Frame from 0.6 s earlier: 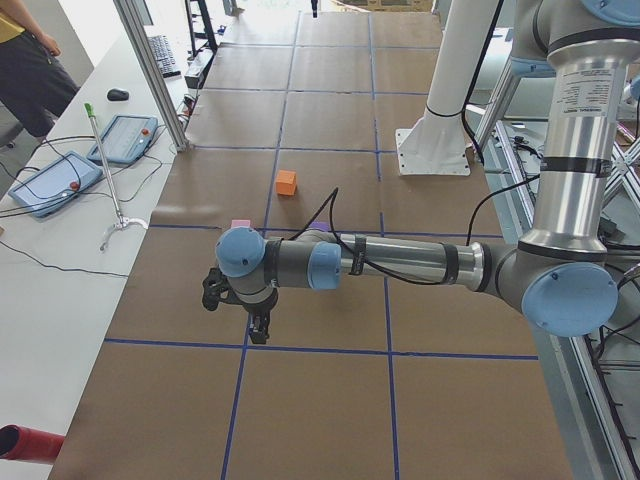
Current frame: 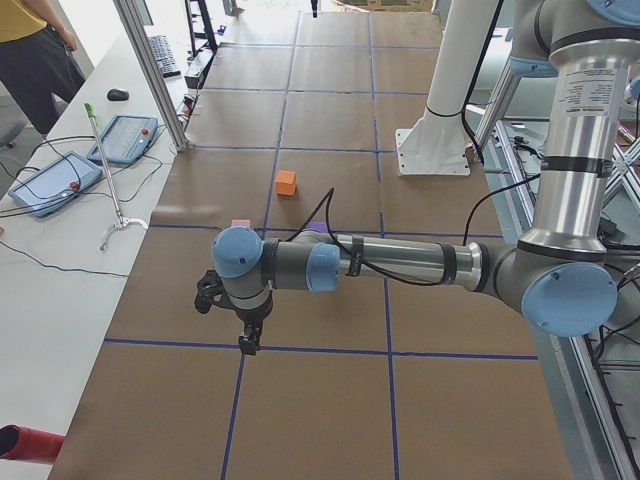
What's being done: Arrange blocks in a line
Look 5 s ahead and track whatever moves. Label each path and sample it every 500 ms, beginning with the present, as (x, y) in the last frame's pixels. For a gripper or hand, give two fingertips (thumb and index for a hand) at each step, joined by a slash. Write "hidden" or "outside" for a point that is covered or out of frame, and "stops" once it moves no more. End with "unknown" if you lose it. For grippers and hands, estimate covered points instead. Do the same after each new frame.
orange block: (286, 183) (286, 183) (286, 183) (286, 183) (286, 183) (286, 183) (285, 183) (280, 179) (274, 176) (269, 175) (274, 200)
black robot gripper: (247, 354)/(253, 346) (257, 277)/(262, 270) (267, 200)/(270, 195) (273, 183)/(276, 178) (278, 185)/(281, 178) (282, 187)/(285, 179) (283, 188)/(286, 179) (276, 184)/(281, 176) (269, 179)/(276, 172) (263, 177)/(271, 170) (268, 203)/(276, 195)
bystander's hand, right in image: (74, 43)/(74, 51) (83, 44)/(83, 52) (92, 45)/(91, 54) outside outside outside outside outside outside outside outside

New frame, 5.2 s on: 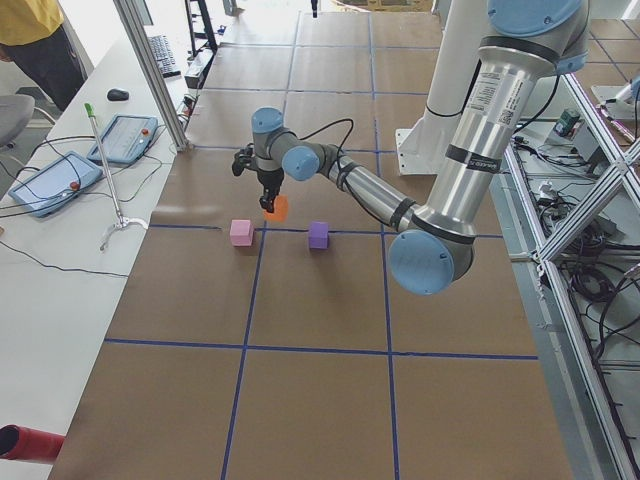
orange block: (276, 208) (281, 229) (281, 232) (280, 232) (280, 232) (280, 232) (280, 232) (280, 232) hidden hidden (280, 232)
black robot gripper: (269, 211)/(277, 203) (273, 234)/(281, 225) (273, 237)/(280, 228) (273, 237)/(280, 228) (274, 238)/(281, 229) (272, 236)/(279, 227) (266, 227)/(271, 219) (258, 219)/(263, 212) (237, 265)/(243, 258) (216, 310)/(223, 303) (215, 348)/(224, 340)
bystander's hand, left in image: outside outside outside outside outside (47, 94)/(45, 104) (40, 83)/(40, 92) (33, 72)/(35, 81) outside outside (4, 103)/(6, 109)

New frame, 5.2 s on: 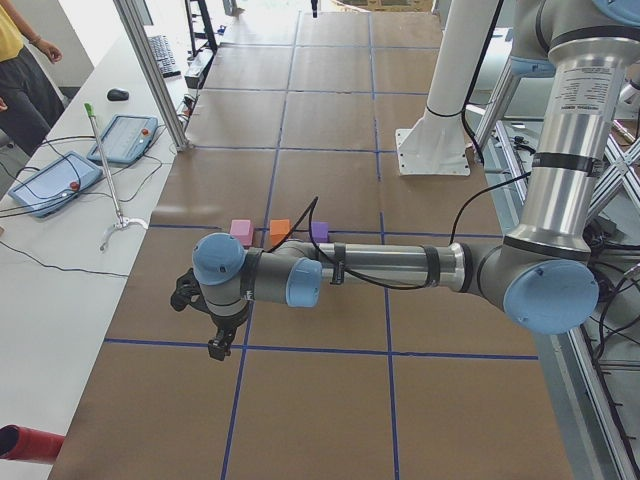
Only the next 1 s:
bystander's hand, left in image: (4, 103)/(6, 109) (9, 108)/(12, 116) (13, 114)/(18, 122)

